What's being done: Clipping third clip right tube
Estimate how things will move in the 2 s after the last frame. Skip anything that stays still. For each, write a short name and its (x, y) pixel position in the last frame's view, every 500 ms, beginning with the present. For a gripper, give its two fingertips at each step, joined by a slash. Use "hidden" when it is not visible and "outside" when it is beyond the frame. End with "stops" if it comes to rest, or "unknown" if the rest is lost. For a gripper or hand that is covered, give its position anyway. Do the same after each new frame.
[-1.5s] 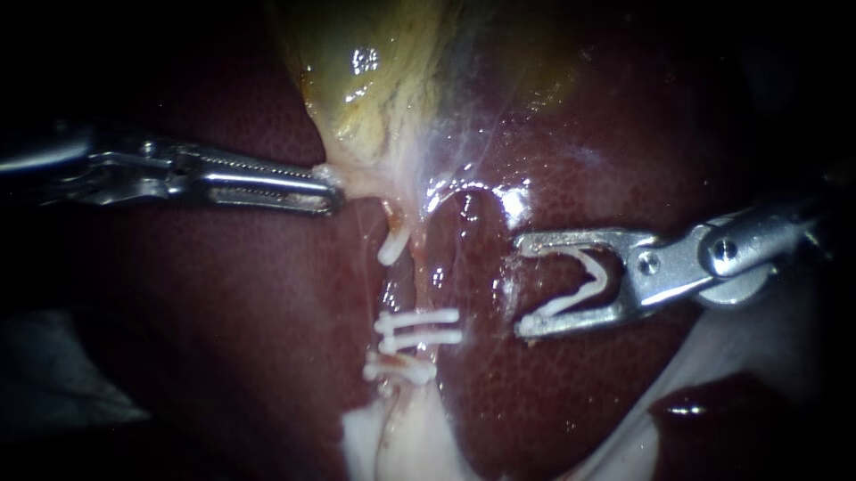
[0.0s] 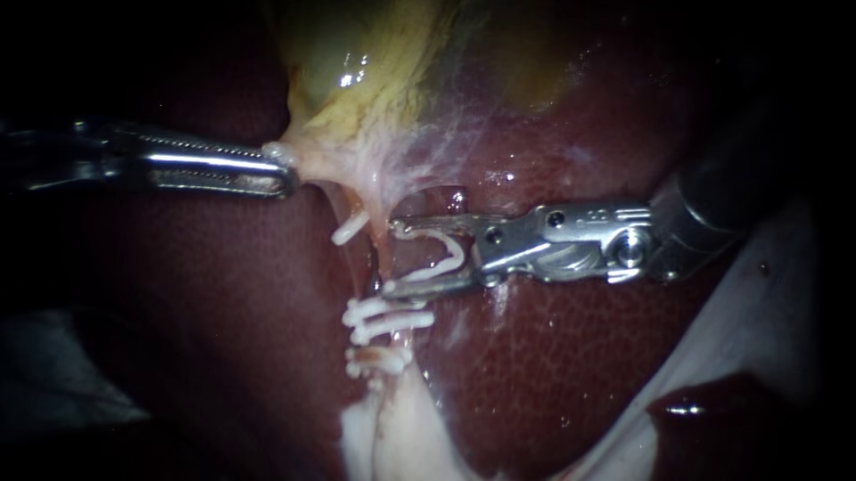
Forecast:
white surgical clip: (427, 259) (409, 261) (395, 261) (397, 256) (395, 254)
right gripper: (392, 226)/(381, 291) (365, 232)/(364, 295) (344, 238)/(350, 295) (344, 244)/(349, 280) (340, 253)/(341, 273)

